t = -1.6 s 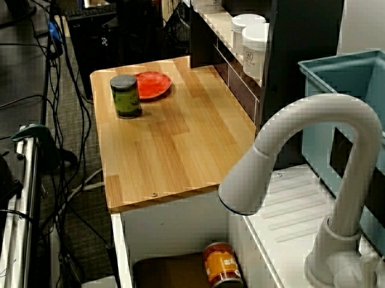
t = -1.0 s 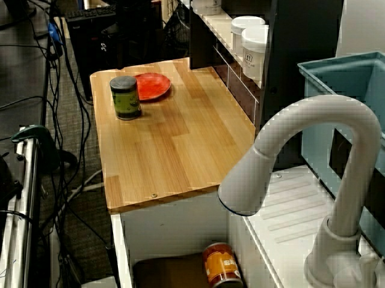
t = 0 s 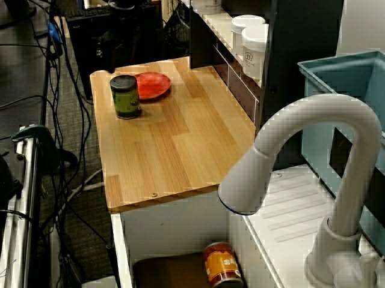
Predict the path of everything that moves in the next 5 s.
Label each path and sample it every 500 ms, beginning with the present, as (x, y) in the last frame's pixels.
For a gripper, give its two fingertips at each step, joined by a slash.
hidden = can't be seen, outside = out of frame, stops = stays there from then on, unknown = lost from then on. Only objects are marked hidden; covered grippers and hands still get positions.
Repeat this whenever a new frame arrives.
green can: (125, 97) (126, 97) (131, 100) (144, 107) (157, 114) (158, 123) (160, 132) (161, 140) stops
black robot gripper: (109, 73)/(131, 62) (104, 82)/(125, 70) (107, 90)/(128, 78) (121, 98)/(143, 86) (136, 106)/(158, 94) (136, 114)/(159, 102) (136, 122)/(160, 109) (134, 125)/(159, 113) (123, 109)/(149, 99) (126, 95)/(152, 84) (149, 82)/(177, 67)

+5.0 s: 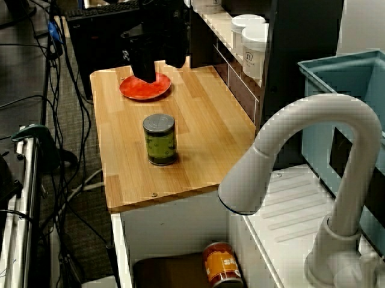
green can: (161, 140) (161, 140) (161, 140) (157, 137) (153, 133) (147, 126) (140, 115) (137, 113) (135, 110) stops
black robot gripper: (149, 82)/(177, 67) (153, 109)/(183, 94) (158, 137)/(190, 120) (153, 141)/(185, 126) (149, 146)/(179, 131) (140, 138)/(171, 126) (129, 122)/(161, 114) (132, 111)/(164, 104) (135, 100)/(166, 94) (123, 78)/(151, 70) (108, 73)/(130, 63)

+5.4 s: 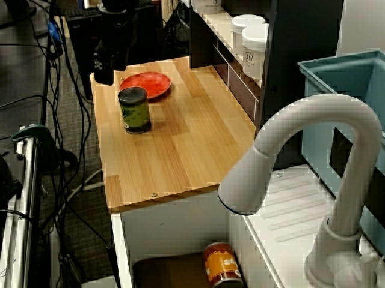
green can: (135, 110) (135, 110) (135, 110) (135, 110) (136, 111) (140, 111) (143, 112) (147, 115) stops
black robot gripper: (106, 85)/(120, 71) (101, 94)/(115, 77) (97, 96)/(111, 79) (100, 98)/(113, 80) (106, 102)/(118, 84) (114, 107)/(127, 88) (123, 112)/(136, 92) (126, 111)/(141, 92) (120, 100)/(135, 81) (117, 91)/(128, 74) (121, 93)/(131, 76)

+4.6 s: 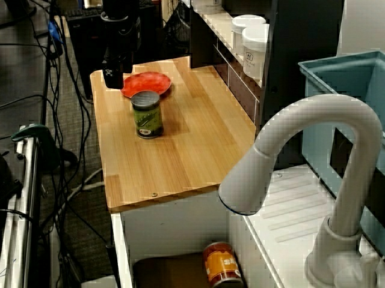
green can: (147, 115) (148, 115) (149, 116) (154, 118) (159, 120) (159, 120) (160, 122) stops
black robot gripper: (116, 89)/(127, 73) (122, 94)/(132, 77) (128, 99)/(136, 82) (133, 103)/(142, 86) (135, 106)/(145, 88) (132, 108)/(150, 91) (134, 111)/(160, 98) (138, 106)/(166, 95) (138, 108)/(166, 97) (138, 113)/(166, 102) (140, 119)/(169, 107)

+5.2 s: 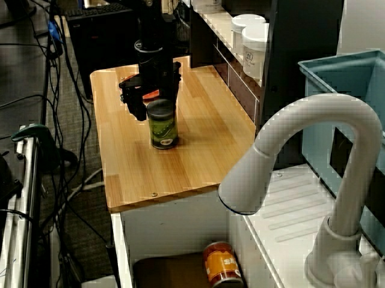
green can: (162, 124) (167, 137) (168, 146) (168, 146) (168, 146) (168, 146) (168, 146) (168, 146) (168, 146) (161, 134) (155, 120)
black robot gripper: (141, 121)/(169, 108) (145, 131)/(175, 119) (144, 139)/(177, 127) (139, 123)/(170, 114) (133, 113)/(167, 105) (137, 114)/(173, 105) (155, 130)/(190, 119) (166, 149)/(201, 137) (158, 162)/(192, 149) (153, 145)/(185, 132) (149, 127)/(178, 114)

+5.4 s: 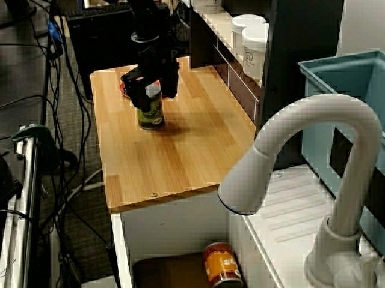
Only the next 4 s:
green can: (149, 107) (146, 100) stops
black robot gripper: (145, 112)/(171, 98) (145, 102)/(169, 89) (150, 96)/(173, 83) (139, 80)/(159, 69) (125, 64)/(140, 54) (127, 65)/(137, 53) (131, 72)/(140, 58) (135, 79)/(142, 63) (138, 85)/(145, 69)

